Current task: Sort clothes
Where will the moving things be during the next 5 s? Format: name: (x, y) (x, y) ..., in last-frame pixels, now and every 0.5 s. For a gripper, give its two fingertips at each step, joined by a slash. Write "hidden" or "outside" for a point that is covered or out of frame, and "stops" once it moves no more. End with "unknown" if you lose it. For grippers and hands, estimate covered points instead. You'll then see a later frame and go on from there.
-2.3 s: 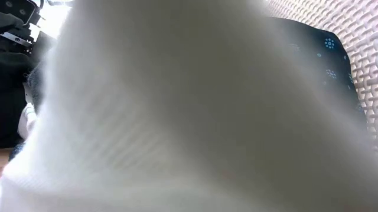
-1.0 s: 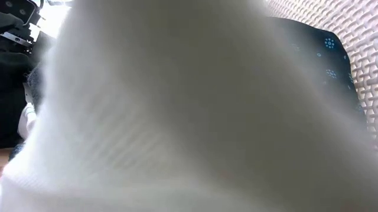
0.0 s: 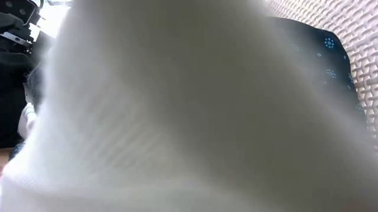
black robot gripper: (7, 74)/(46, 82) (7, 74)/(46, 82) (7, 74)/(46, 82) (7, 74)/(46, 82) (7, 74)/(46, 82) (7, 74)/(46, 82) (7, 74)/(46, 82) (7, 74)/(46, 82) (7, 74)/(46, 82) (8, 72)/(48, 80) (12, 68)/(54, 72)

